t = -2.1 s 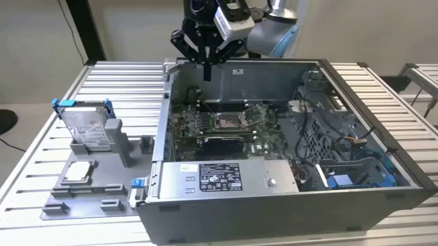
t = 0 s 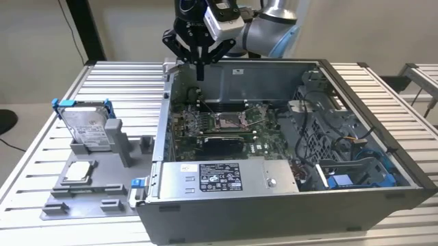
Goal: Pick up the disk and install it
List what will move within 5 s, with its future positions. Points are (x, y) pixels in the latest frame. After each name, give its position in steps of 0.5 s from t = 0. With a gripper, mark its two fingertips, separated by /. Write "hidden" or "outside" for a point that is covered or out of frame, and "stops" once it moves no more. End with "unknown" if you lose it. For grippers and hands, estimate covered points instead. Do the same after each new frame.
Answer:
black two-finger gripper: (198, 81)/(202, 81) (192, 81)/(196, 81) (186, 81)/(190, 81) (181, 81)/(185, 81) (173, 81)/(177, 81) (165, 81)/(168, 81) (156, 81)/(159, 81) (148, 80)/(151, 80) (140, 80)/(144, 80) (132, 80)/(136, 80) (125, 80)/(129, 80)

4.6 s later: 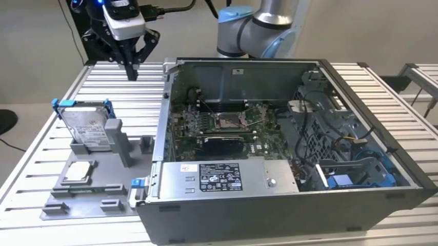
black two-finger gripper: (131, 80)/(135, 80) (123, 80)/(127, 80) (116, 80)/(119, 80) (104, 81)/(108, 81) (91, 81)/(96, 81) (84, 82)/(88, 82) (79, 82)/(83, 82) (74, 83)/(78, 83) (68, 83)/(72, 83) (64, 84)/(68, 84) (60, 84)/(64, 84)

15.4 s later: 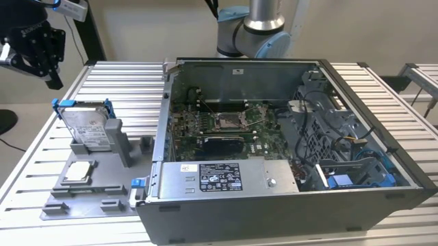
black two-finger gripper: (56, 90)/(58, 87) (56, 90)/(58, 87) (55, 90)/(57, 88) (55, 90)/(57, 88) (55, 90)/(57, 88) (55, 90)/(57, 88) (53, 93)/(58, 85) (51, 96)/(60, 80) stops

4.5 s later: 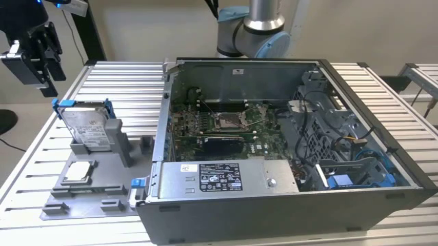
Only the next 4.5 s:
black two-finger gripper: (51, 96)/(60, 80) (52, 99)/(62, 82) (54, 101)/(64, 85) (56, 104)/(65, 87) (58, 107)/(67, 90) (59, 109)/(69, 92) (61, 112)/(70, 95) (62, 114)/(72, 97) (64, 116)/(73, 99) (65, 118)/(74, 100)

